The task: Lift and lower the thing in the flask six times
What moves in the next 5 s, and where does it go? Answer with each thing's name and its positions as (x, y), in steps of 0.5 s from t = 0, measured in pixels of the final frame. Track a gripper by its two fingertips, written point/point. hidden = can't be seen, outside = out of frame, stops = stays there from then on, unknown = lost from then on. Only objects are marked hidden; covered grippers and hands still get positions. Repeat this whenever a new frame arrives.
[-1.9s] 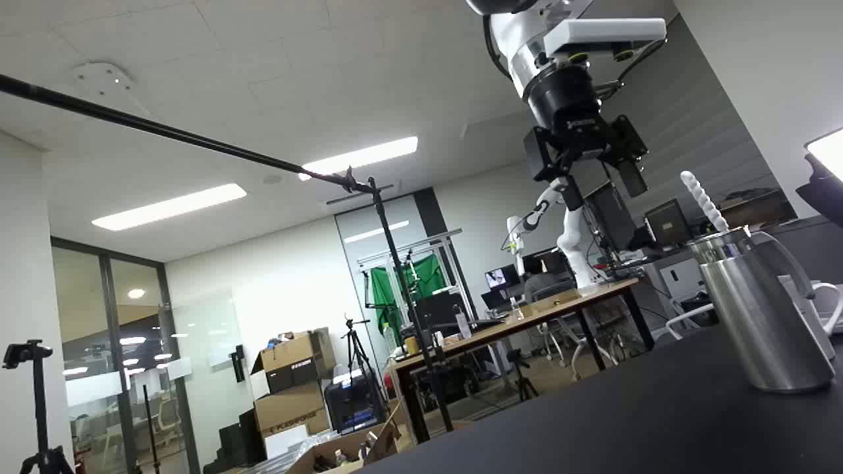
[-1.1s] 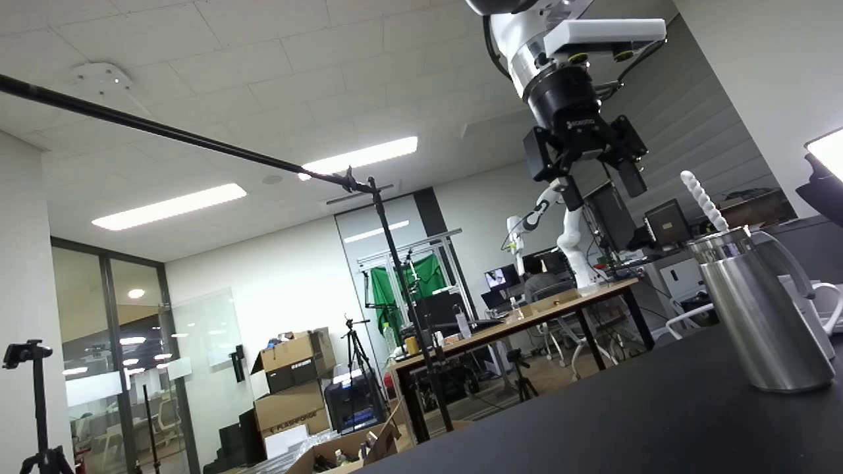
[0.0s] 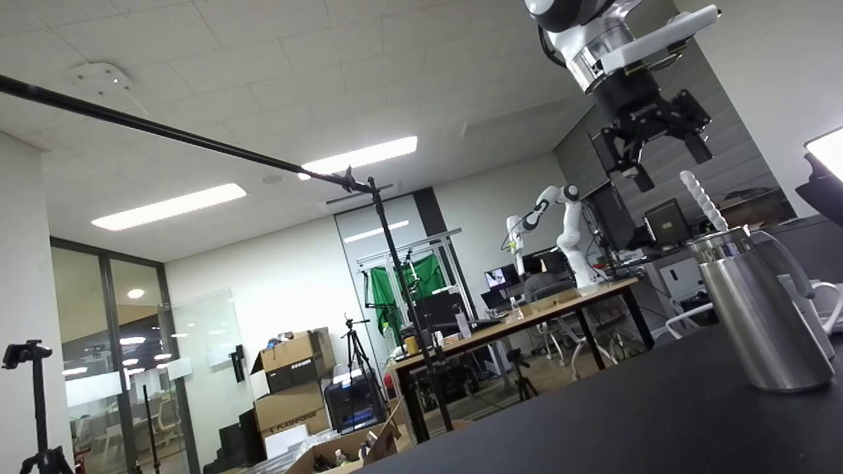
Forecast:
white twisted stick: (711, 213) (711, 213) (711, 213) (711, 213) (707, 216) (706, 213) (710, 209) (713, 214) (705, 218) (699, 194) (700, 197)
gripper: (703, 163)/(651, 189) (717, 142)/(664, 174) (711, 168)/(659, 195) (721, 192)/(686, 210) (703, 209)/(694, 213) (704, 206)/(694, 210) (699, 174)/(689, 178) (704, 184)/(694, 186) (705, 208)/(695, 210) (693, 165)/(683, 168) (716, 200)/(706, 202)

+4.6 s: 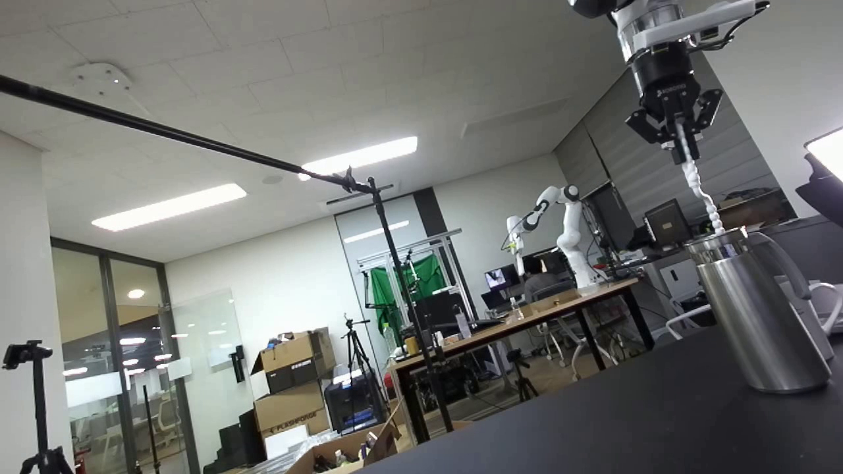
white twisted stick: (698, 188) (701, 199) (703, 209) (702, 181) (727, 214) (710, 190) (716, 186) (710, 188) (704, 190) (723, 223) (705, 216)
stainless steel flask: (759, 312) (759, 312) (759, 312) (758, 312) (754, 314) (751, 315) (750, 315) (748, 317) (746, 319) stops
gripper: (692, 161)/(683, 163) (717, 207)/(706, 209) (702, 183)/(692, 185) (699, 151)/(689, 153) (727, 200)/(717, 202) (701, 152)/(691, 154) (721, 171)/(711, 173) (717, 201)/(707, 203) (693, 157)/(684, 159) (726, 206)/(716, 208) (703, 190)/(694, 192)

